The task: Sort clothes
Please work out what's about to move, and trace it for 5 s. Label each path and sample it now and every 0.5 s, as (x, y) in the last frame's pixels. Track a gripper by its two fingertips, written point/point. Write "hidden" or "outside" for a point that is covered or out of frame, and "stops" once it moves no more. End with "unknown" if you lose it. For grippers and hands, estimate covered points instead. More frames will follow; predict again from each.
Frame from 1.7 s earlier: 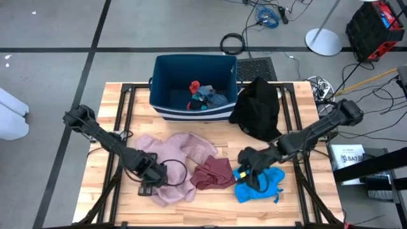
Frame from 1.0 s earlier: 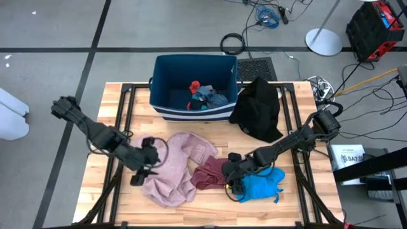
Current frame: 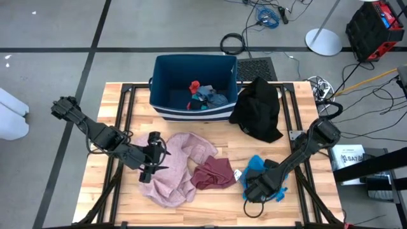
bright blue cloth: (262, 180) (267, 175) (240, 155) (241, 152) stops
gray-blue sock: (258, 176) (258, 176) (258, 176) (258, 176) (258, 176) (258, 176) (258, 176) (257, 175) (257, 175) (251, 167) (229, 131)
robot's left gripper: (171, 154)/(168, 167) (171, 154)/(169, 167) (171, 153)/(169, 166) (172, 154)/(170, 166) (172, 154)/(170, 166) (183, 158)/(181, 171) (191, 145)/(191, 157) stops
robot's right gripper: (263, 185)/(265, 179) (280, 175)/(280, 175) (250, 155)/(250, 155) (245, 145)/(245, 145) (241, 146)/(244, 139) (250, 172)/(254, 164) (252, 186)/(255, 178) (251, 187)/(253, 179) (252, 183)/(254, 177) (253, 178)/(253, 178) (231, 141)/(231, 141)

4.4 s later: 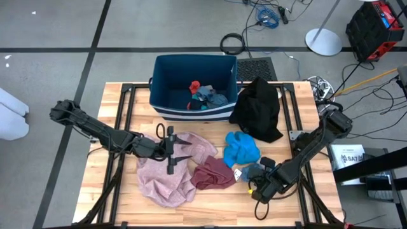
gray-blue sock: (256, 174) (234, 138) (212, 103) (204, 74) (201, 75) (201, 81) (201, 85) (200, 89) stops
robot's left gripper: (192, 144)/(192, 156) (192, 144)/(192, 156) (192, 144)/(192, 156) (191, 143)/(192, 155) (191, 135)/(193, 147) (191, 133)/(194, 145) (192, 128)/(194, 140) stops
robot's right gripper: (254, 180)/(254, 180) (235, 151)/(235, 151) (212, 101)/(212, 101) (202, 65)/(202, 65) (200, 68)/(200, 68) (202, 75)/(204, 69) (217, 79)/(219, 70) (234, 132)/(234, 120) (243, 155)/(246, 145) (244, 155)/(248, 146) (240, 155)/(240, 155)

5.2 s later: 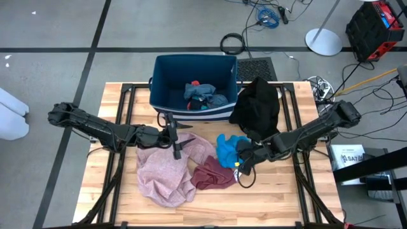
bright blue cloth: (233, 150) (223, 141) (218, 99) (196, 80) (181, 82) (180, 89) (182, 98) (182, 102) stops
robot's left gripper: (193, 127)/(195, 138) (193, 127)/(195, 138) (194, 130)/(196, 142) (197, 139)/(196, 151) stops
robot's right gripper: (236, 153)/(236, 153) (231, 137)/(232, 137) (229, 93)/(229, 93) (205, 71)/(205, 71) (184, 71)/(184, 71) (187, 84)/(187, 84) (187, 85)/(189, 77) (206, 89)/(206, 78) (229, 156)/(226, 146) (228, 172)/(227, 163) (226, 180)/(225, 171)

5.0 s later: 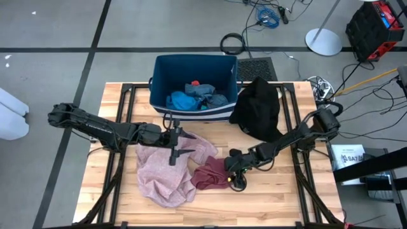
maroon cloth: (214, 174) (214, 174) (216, 170) (219, 144) (219, 119) (219, 94) (218, 90) (217, 87) (216, 83) (216, 87) (216, 92)
robot's right gripper: (226, 180)/(225, 171) (228, 172)/(228, 171) (224, 158)/(224, 158) (230, 139)/(230, 139) (234, 120)/(234, 120) (223, 76)/(223, 76) (218, 54)/(218, 54) (216, 72)/(216, 72) (222, 86)/(222, 86) (217, 84)/(218, 78) (215, 91)/(216, 81)

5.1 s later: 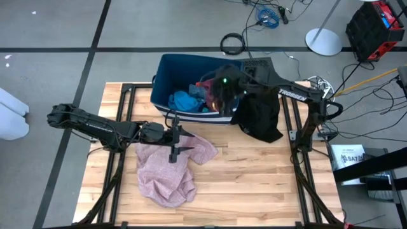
pink towel: (173, 167) (173, 167) (173, 167) (173, 167) (173, 167) (173, 167) (173, 167) (174, 166) (189, 166) (178, 129) (193, 146)
robot's left gripper: (194, 136)/(194, 148) (193, 137)/(193, 148) (180, 161)/(178, 172) (170, 165)/(170, 177) (165, 182)/(165, 193) (164, 188)/(161, 199) (164, 190)/(163, 195) (172, 192)/(172, 192) (167, 163)/(167, 163) (141, 94)/(141, 94) (162, 141)/(162, 141)
robot's right gripper: (213, 103)/(214, 94) (215, 154)/(213, 146) (211, 155)/(210, 147) (209, 155)/(208, 147) (209, 149)/(209, 148) (209, 146)/(209, 146) (209, 146)/(209, 146) (214, 146)/(214, 146) (241, 135)/(241, 135) (256, 92)/(256, 92) (254, 122)/(254, 122)

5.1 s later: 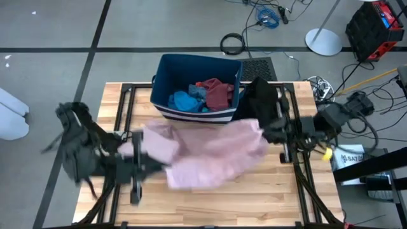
pink towel: (198, 152) (214, 186) (196, 179) (196, 179) (194, 179) stops
robot's left gripper: (171, 162)/(171, 162) (180, 205)/(180, 205) (171, 173)/(171, 173) (166, 165)/(166, 165) (166, 174)/(166, 176) (157, 164)/(159, 172) (154, 167)/(158, 174) (151, 165)/(157, 169) (161, 156)/(166, 161) (167, 161)/(167, 162) (168, 158)/(168, 159)
robot's right gripper: (257, 132)/(257, 132) (281, 172)/(281, 172) (236, 156)/(236, 156) (217, 151)/(217, 151) (217, 155)/(217, 155) (216, 155)/(218, 148) (218, 161)/(220, 150) (221, 170)/(223, 159) stops

